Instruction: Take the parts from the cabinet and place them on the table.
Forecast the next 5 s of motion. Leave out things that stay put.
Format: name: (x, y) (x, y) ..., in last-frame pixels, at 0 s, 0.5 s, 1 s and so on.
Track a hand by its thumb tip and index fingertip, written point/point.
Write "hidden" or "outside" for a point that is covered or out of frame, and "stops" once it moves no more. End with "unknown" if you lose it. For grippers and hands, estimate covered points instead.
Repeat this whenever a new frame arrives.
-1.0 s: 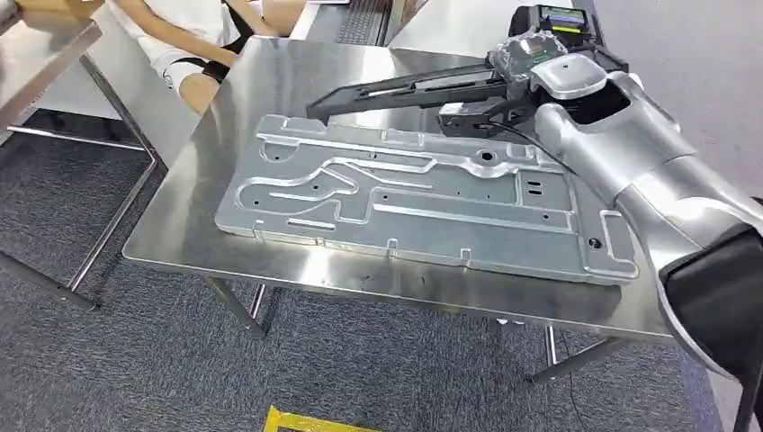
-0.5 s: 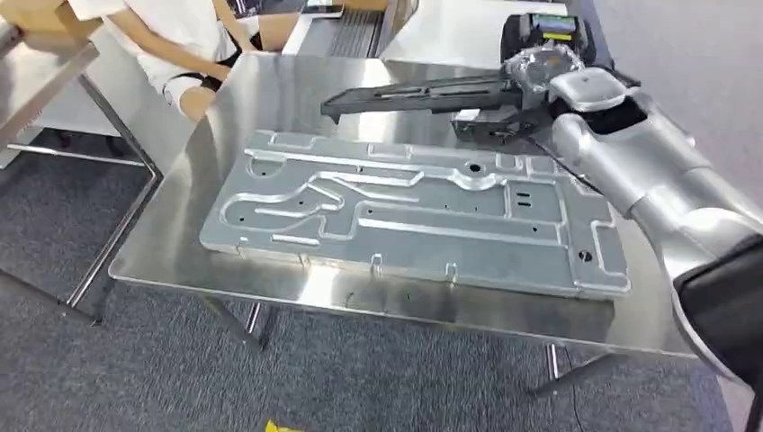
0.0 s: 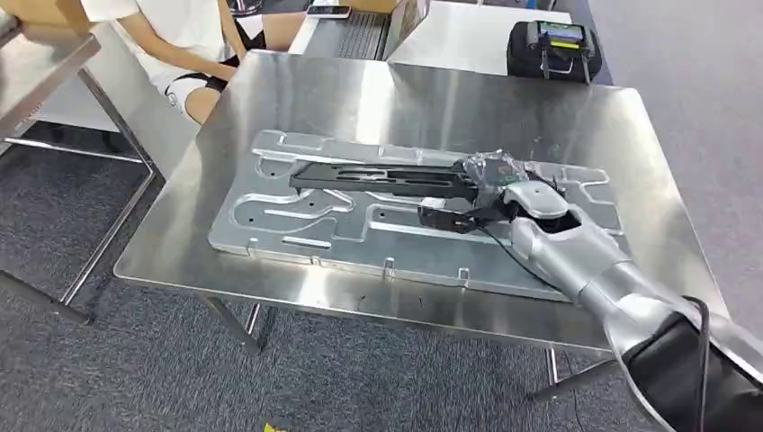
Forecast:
long black slotted part: (423, 181) (426, 197) (427, 196) (422, 183) (418, 160) (412, 132) (422, 112) (407, 85) (407, 74) (344, 65) (282, 63)
right robot hand: (477, 197)/(460, 164) (474, 209)/(459, 175) (495, 197)/(481, 160) (542, 174)/(532, 136) (573, 150)/(565, 106) (588, 135)/(581, 89) (593, 134)/(584, 87) (591, 152)/(583, 105) (585, 155)/(573, 111) stops
human hand on the left: outside outside outside (236, 49)/(240, 55) (235, 39)/(239, 45) (238, 30)/(242, 36) (254, 25)/(258, 31) (241, 14)/(246, 19) (240, 13)/(243, 19) (173, 24)/(177, 30) (93, 39)/(97, 45)

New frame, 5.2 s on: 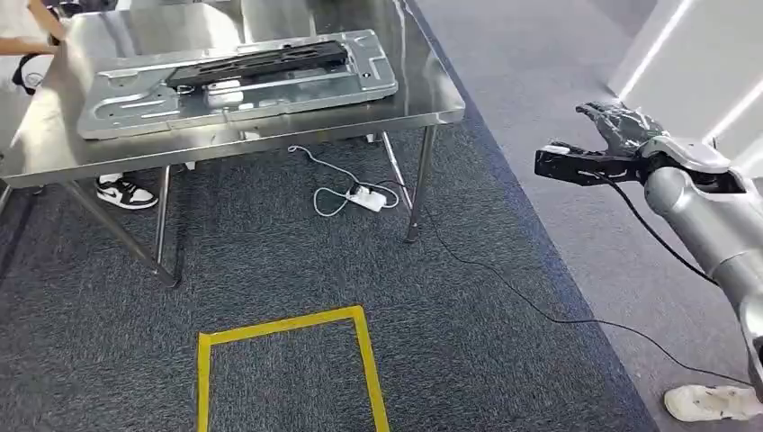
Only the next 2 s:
long black slotted part: (258, 64) (165, 86) (75, 108) (20, 134) hidden
right robot hand: (590, 154)/(576, 109) (593, 157)/(579, 111) (596, 160)/(583, 114) (597, 166)/(585, 121) (598, 171)/(586, 126)

